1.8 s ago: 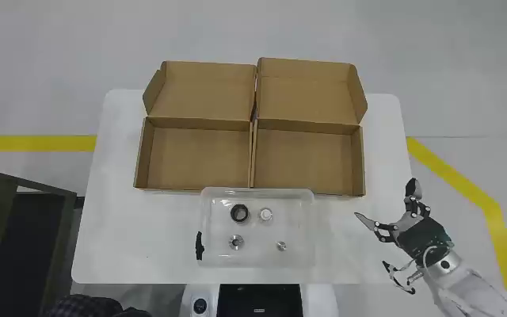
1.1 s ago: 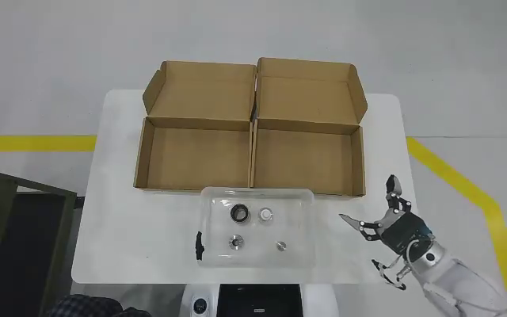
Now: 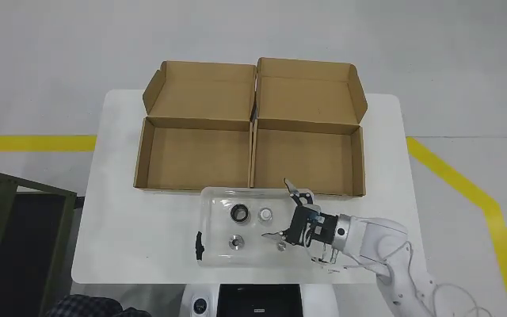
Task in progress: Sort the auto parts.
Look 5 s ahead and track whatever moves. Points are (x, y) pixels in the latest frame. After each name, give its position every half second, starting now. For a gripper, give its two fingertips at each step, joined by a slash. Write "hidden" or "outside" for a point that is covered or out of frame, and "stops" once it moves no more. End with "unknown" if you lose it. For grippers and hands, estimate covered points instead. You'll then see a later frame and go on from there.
white spray bottle: (265, 215) (265, 215) (265, 215) (265, 215) (264, 215) (265, 204) (297, 168) (326, 144) (317, 144) (302, 144) (283, 146)
robot's right gripper: (263, 237)/(282, 181) (256, 251)/(268, 195) (257, 240)/(266, 201) (258, 231)/(266, 200) (258, 221)/(262, 206) (255, 210)/(261, 194) (288, 172)/(295, 157) (319, 145)/(326, 135) (315, 143)/(325, 133) (294, 146)/(305, 136) (273, 147)/(282, 137)

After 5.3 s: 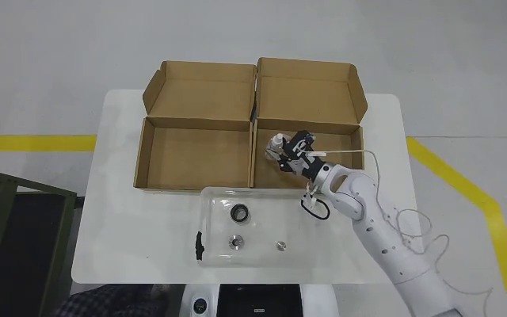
robot's right gripper: (267, 149)/(276, 139) (264, 155)/(278, 138) (256, 167)/(285, 127) (264, 189)/(289, 133) (274, 244)/(287, 183) (282, 255)/(289, 198) (282, 256)/(286, 201) (282, 257)/(283, 206) (280, 255)/(277, 216) (278, 252)/(275, 230) (271, 240)/(271, 234)

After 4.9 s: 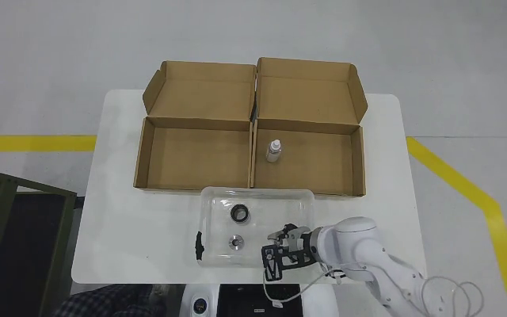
small bottle with silver cap: (278, 243) (265, 219) (262, 191) (281, 163) (299, 148) (301, 149) (299, 152) (296, 155) (294, 157) stops
robot's right gripper: (273, 244)/(272, 238) (259, 219)/(260, 214) (257, 192)/(260, 186) (281, 163)/(284, 157) (302, 146)/(306, 139) (300, 151)/(303, 145) (300, 151)/(303, 146) (293, 157)/(295, 153) (289, 159)/(291, 154) (282, 163)/(291, 141) (285, 156)/(296, 131)

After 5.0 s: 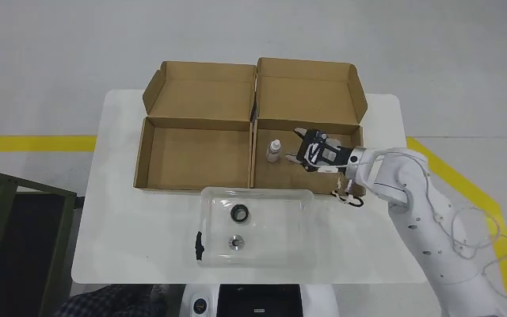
black cylindrical sleeve: (239, 213) (239, 213) (239, 213) (239, 213) (239, 213) (239, 213) (236, 213) (233, 205) (247, 181) (278, 158) (281, 155)
robot's right gripper: (285, 156)/(296, 131) (255, 209)/(266, 169) (240, 232)/(247, 194) (241, 236)/(248, 197) (237, 231)/(243, 194) (233, 228)/(238, 197) (230, 225)/(234, 203) (225, 218)/(230, 192) (236, 194)/(246, 164) (268, 168)/(283, 139) (286, 159)/(302, 133)

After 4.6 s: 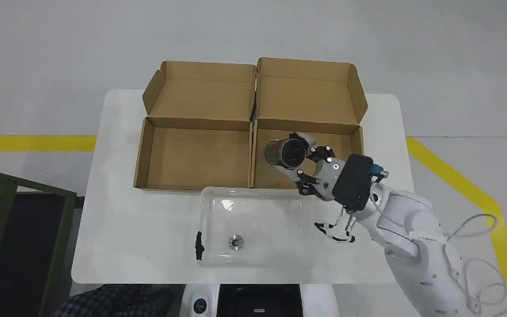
black cylindrical sleeve: (285, 153) (280, 156) (270, 157) (245, 154) (234, 145) stops
robot's right gripper: (274, 163)/(291, 136) (284, 160)/(300, 134) (256, 168)/(269, 144) (234, 165)/(245, 143) (226, 154)/(236, 134) (219, 149)/(229, 130) (219, 147)/(229, 129) (219, 146)/(228, 128) (218, 152)/(232, 124) (202, 152)/(216, 116) (201, 197)/(211, 153)

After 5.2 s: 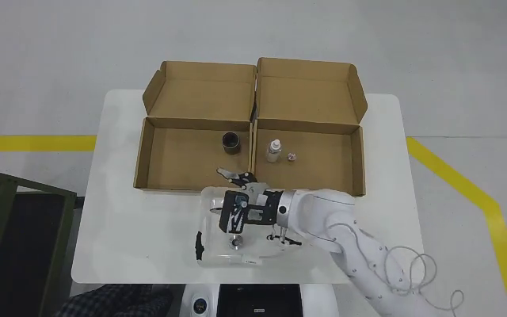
silver metal bushing: (236, 242) (236, 242) (236, 242) (236, 242) (236, 242) (238, 232) (242, 216) (245, 199) (260, 184) (284, 169) (279, 172)
robot's right gripper: (212, 212)/(221, 168) (234, 248)/(239, 207) (238, 253)/(242, 217) (235, 253)/(238, 218) (232, 252)/(234, 225) (231, 248)/(231, 232) (225, 236)/(227, 219) (229, 211)/(234, 192) (256, 186)/(264, 167) (275, 174)/(285, 156) (271, 177)/(280, 159)

